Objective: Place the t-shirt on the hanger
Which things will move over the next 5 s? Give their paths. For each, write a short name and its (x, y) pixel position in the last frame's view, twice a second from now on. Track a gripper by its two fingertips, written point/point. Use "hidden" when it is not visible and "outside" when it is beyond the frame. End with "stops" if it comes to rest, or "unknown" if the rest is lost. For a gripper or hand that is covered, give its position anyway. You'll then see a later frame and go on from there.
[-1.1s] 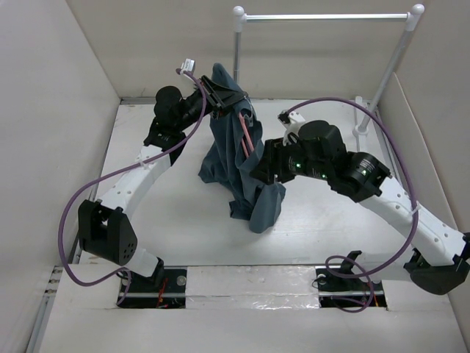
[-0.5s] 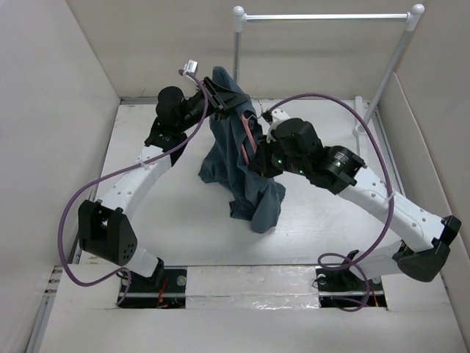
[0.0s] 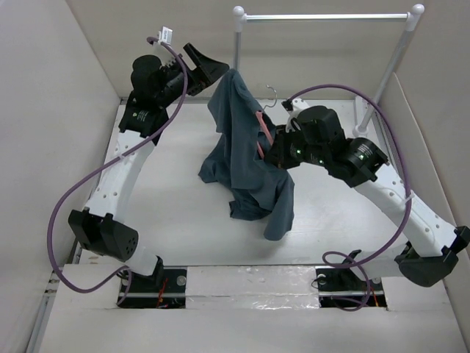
dark teal t-shirt: (248, 160) (255, 156) (257, 155) (266, 151) (295, 141) (329, 123) (346, 115) (341, 121) (347, 117) (347, 105) (344, 99)
pink hanger: (257, 124) (266, 119) (271, 116) (288, 111) (327, 87) (362, 62) (374, 56) (364, 71) (373, 62) (376, 50) (372, 45)
robot's left gripper: (213, 75)/(228, 65) (218, 99)/(231, 98) (233, 90)/(235, 90) (223, 70)/(225, 70) (222, 95)/(231, 94) (215, 139)/(224, 141) (210, 153)/(220, 157) (214, 156)/(223, 160) (216, 157)/(226, 160) (216, 160)/(225, 164) (216, 162)/(225, 165)
robot's right gripper: (266, 156)/(266, 156) (277, 148)/(277, 148) (278, 148)/(279, 148) (297, 141)/(298, 141) (330, 117)/(331, 118) (359, 87)/(360, 87) (367, 80)/(368, 80) (357, 92)/(358, 92) (364, 90)/(365, 91) (364, 80)/(365, 80) (361, 78)/(361, 78)

